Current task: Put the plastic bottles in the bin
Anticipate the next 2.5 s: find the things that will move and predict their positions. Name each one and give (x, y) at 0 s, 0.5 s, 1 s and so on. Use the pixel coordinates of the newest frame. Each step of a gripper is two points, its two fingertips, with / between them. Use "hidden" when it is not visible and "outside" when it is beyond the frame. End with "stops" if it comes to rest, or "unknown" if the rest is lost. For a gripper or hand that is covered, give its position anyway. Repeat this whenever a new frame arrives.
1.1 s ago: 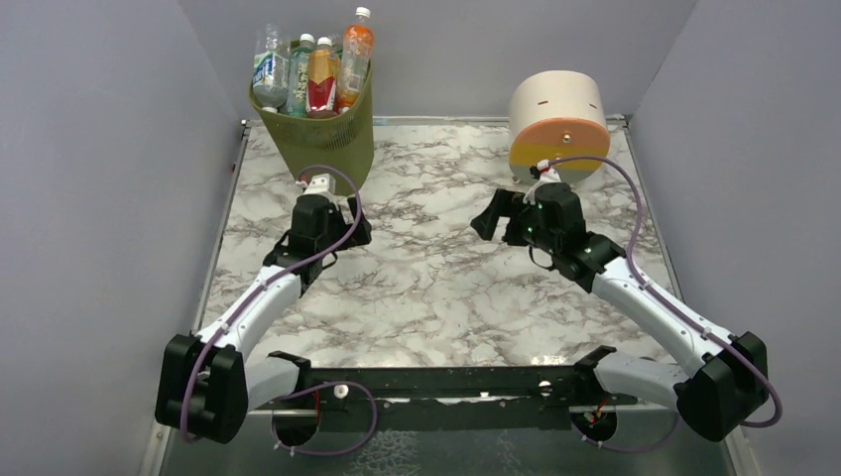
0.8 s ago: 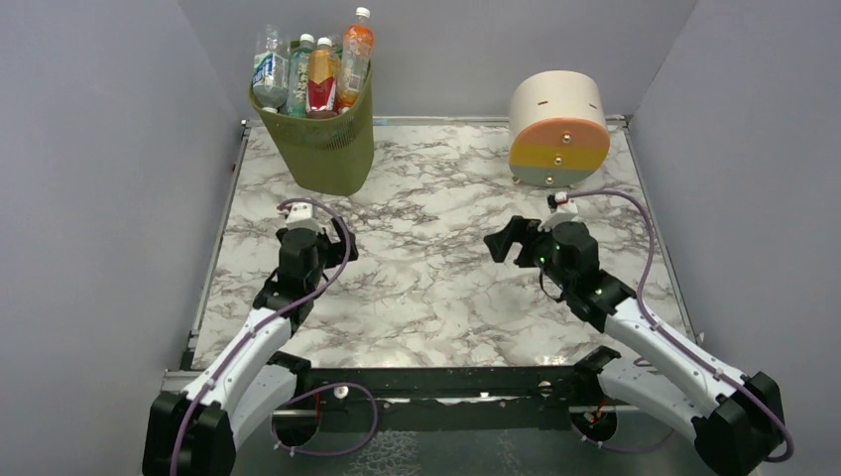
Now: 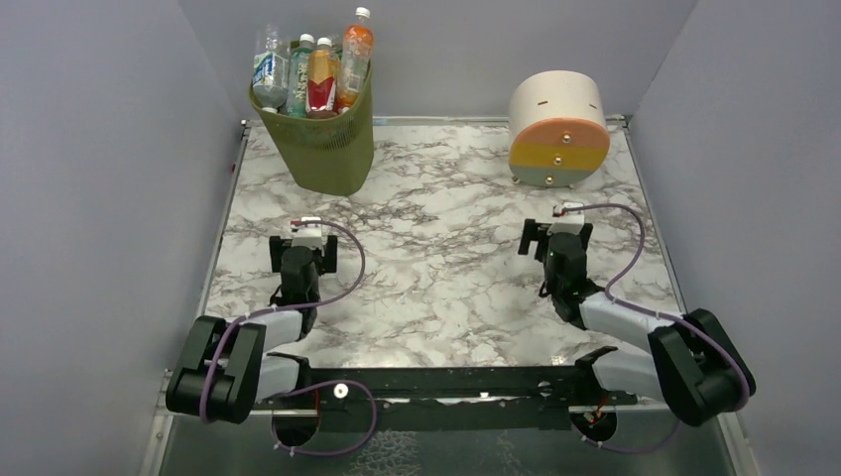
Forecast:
robot's left gripper: (286, 246)/(323, 246) (287, 231)/(323, 230) (293, 226)/(329, 226) (296, 222)/(332, 224) stops
robot's right gripper: (530, 228)/(567, 231) (547, 221)/(582, 229) (545, 215)/(580, 222) (533, 227)/(568, 226) stops

